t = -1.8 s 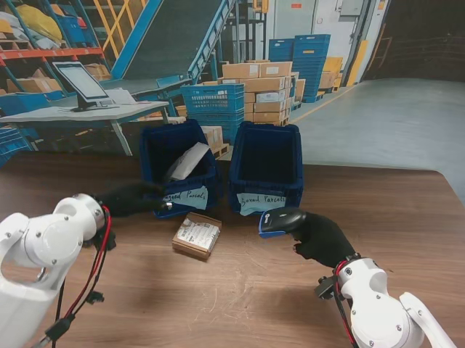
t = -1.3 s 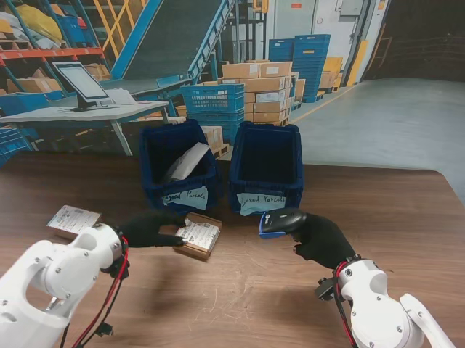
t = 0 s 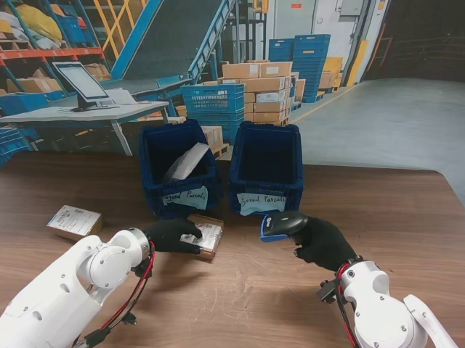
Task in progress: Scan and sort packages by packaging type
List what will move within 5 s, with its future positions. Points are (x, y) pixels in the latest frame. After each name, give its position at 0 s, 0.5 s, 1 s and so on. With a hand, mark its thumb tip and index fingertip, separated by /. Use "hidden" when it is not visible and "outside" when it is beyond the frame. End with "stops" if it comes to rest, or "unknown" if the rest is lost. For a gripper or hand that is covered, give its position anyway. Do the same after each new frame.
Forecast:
flat cardboard box with label: (200, 236) (202, 241) (203, 246) (203, 246) (203, 246) (203, 246) (203, 246) (203, 246) (204, 244) (205, 243) (203, 249)
left hand: (202, 251)/(201, 235) (204, 249)/(202, 232) (206, 248)/(203, 229) (204, 253)/(202, 219) (204, 256)/(202, 217) (206, 256)/(202, 216) (205, 256)/(203, 216) (202, 258)/(204, 217) (203, 262)/(207, 219) (204, 264)/(208, 219) (201, 270)/(206, 225)

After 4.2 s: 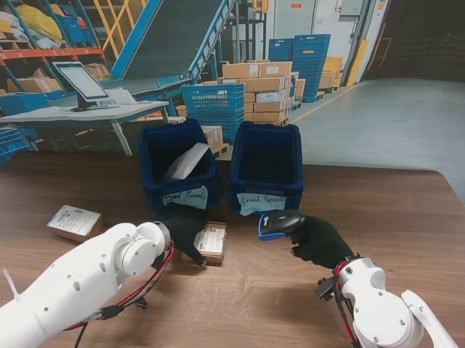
flat cardboard box with label: (205, 243) (206, 243) (201, 254) (195, 264) (196, 263) (203, 264) (219, 272) (232, 279) (235, 280) (239, 278) (242, 275)
left hand: (205, 263)/(208, 219) (204, 265)/(208, 220) (199, 275)/(205, 229) (194, 285)/(198, 237) (195, 287)/(199, 236) (201, 291)/(206, 238) (216, 299)/(222, 244) (228, 306)/(235, 251) (232, 306)/(240, 252) (235, 304)/(243, 251) (240, 298)/(247, 248)

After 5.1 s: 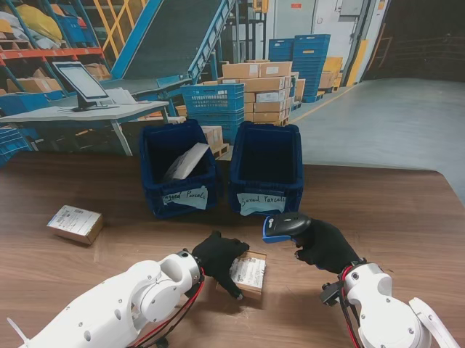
flat cardboard box with label: (242, 274) (245, 273) (245, 275) (244, 278) (245, 283) (247, 286) stops
black and blue barcode scanner: (291, 231) (291, 231) (291, 231) (290, 231) (289, 231) (288, 231) (287, 230) (284, 235) (275, 245) (266, 262) (262, 273)
left hand: (240, 297)/(248, 248) (244, 296)/(251, 246) (244, 298)/(251, 248) (244, 302)/(249, 251) (246, 304)/(248, 255) (246, 301)/(248, 258) (246, 293)/(248, 249) (244, 279)/(242, 241) (238, 274)/(236, 239) (234, 275)/(232, 240) (233, 275)/(231, 240)
right hand: (296, 221)/(294, 239) (296, 221)/(293, 239) (296, 221)/(293, 239) (295, 221)/(292, 239) (294, 221)/(291, 238) (293, 220)/(290, 237) (292, 220)/(289, 237) (289, 223)/(286, 241) (280, 230)/(278, 251) (269, 247)/(270, 268) (264, 258)/(265, 278)

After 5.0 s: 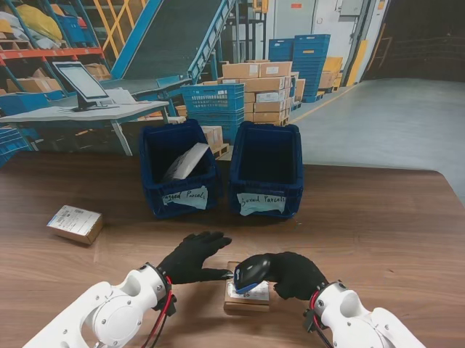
black and blue barcode scanner: (262, 273) (259, 277) (257, 278) (257, 278) (264, 266) (273, 255) (276, 255) stops
left hand: (233, 275)/(231, 240) (233, 276)/(232, 242) (233, 277)/(232, 243) (233, 279)/(232, 244) (235, 287)/(236, 247) (241, 298)/(244, 250) (245, 301)/(247, 252) (247, 302)/(248, 252) (247, 305)/(248, 255) (248, 309)/(250, 259) (247, 309)/(249, 258)
right hand: (264, 258)/(265, 278) (260, 261)/(263, 282) (258, 264)/(261, 283) (258, 264)/(261, 283) (268, 252)/(267, 271) (278, 242)/(275, 261) (282, 242)/(278, 261) stops

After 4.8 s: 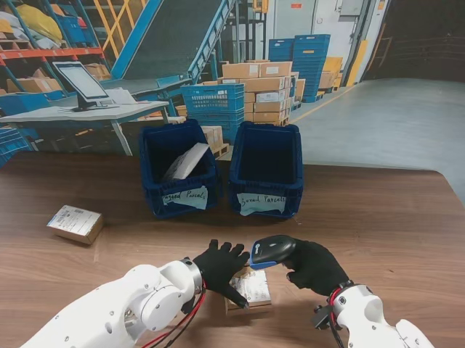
flat cardboard box with label: (248, 289) (248, 289) (247, 283) (245, 271) (242, 263) (237, 253) (231, 232) (232, 202) (250, 174) (260, 160) (266, 156)
left hand: (247, 305)/(249, 255) (246, 315)/(248, 263) (247, 315)/(249, 260) (242, 293)/(247, 254) (237, 279)/(245, 248) (233, 269)/(241, 239) (225, 247)/(232, 219) (225, 218)/(230, 188) (244, 190)/(245, 159) (254, 177)/(253, 146) (261, 172)/(259, 143)

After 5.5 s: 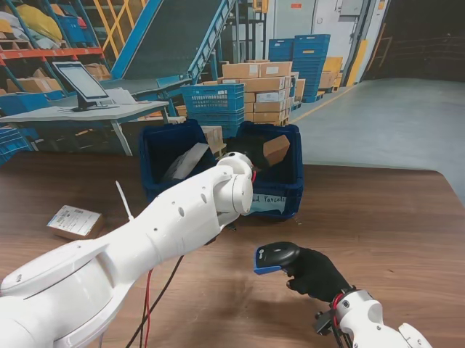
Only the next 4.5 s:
black and blue barcode scanner: (283, 262) (283, 263) (283, 262) (279, 259) (273, 254) (262, 247) (253, 243) (247, 240) (242, 239) (242, 239)
left hand: (267, 167)/(264, 139) (264, 163)/(258, 138) (266, 167)/(257, 136) (232, 163)/(220, 133) (195, 169)/(181, 140) (150, 195)/(133, 166) (125, 217)/(108, 191) (113, 237)/(98, 216) (110, 248)/(96, 231) (123, 244)/(109, 228)
right hand: (288, 249)/(284, 269) (288, 251)/(284, 270) (288, 250)/(284, 270) (285, 247)/(280, 266) (279, 242)/(275, 261) (267, 235)/(264, 254) (259, 230)/(256, 250) (252, 227)/(250, 247) (247, 226)/(245, 245) (247, 226)/(245, 246)

